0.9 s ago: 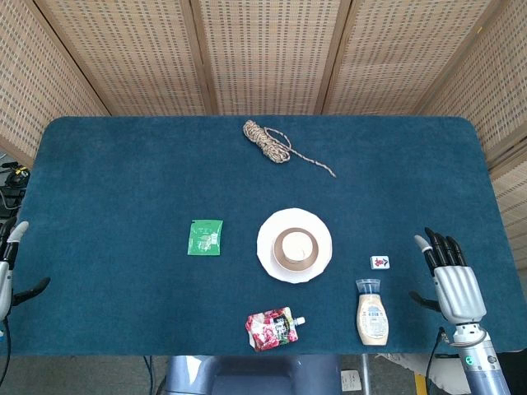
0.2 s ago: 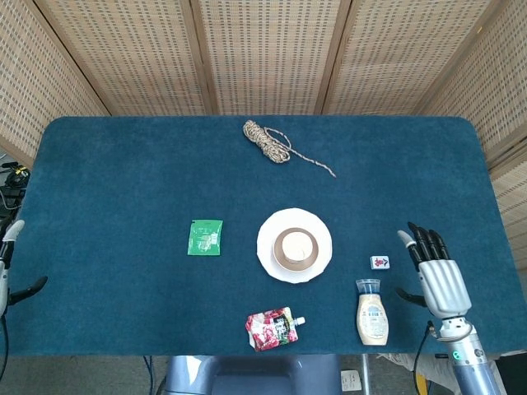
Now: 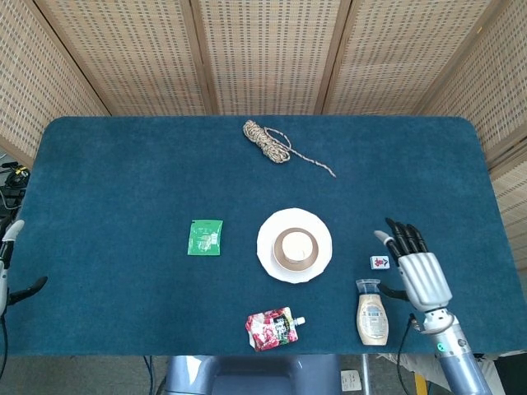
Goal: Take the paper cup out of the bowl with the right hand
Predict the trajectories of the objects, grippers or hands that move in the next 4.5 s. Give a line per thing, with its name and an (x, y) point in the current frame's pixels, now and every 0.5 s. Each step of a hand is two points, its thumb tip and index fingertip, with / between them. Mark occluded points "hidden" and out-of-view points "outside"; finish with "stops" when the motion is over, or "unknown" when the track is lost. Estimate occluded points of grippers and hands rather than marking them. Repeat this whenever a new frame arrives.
white paper cup: (296, 248) (296, 248) (296, 248) (296, 249) (297, 244) (307, 220) (336, 207) (353, 201) stops
right robot hand: (379, 285)/(375, 232) (325, 277)/(317, 229) (301, 269)/(291, 227) (295, 266)/(287, 229) (292, 260)/(287, 224) (305, 235)/(299, 198) (335, 223)/(330, 185) (351, 220)/(348, 180) (370, 233)/(369, 185) (387, 244)/(387, 189)

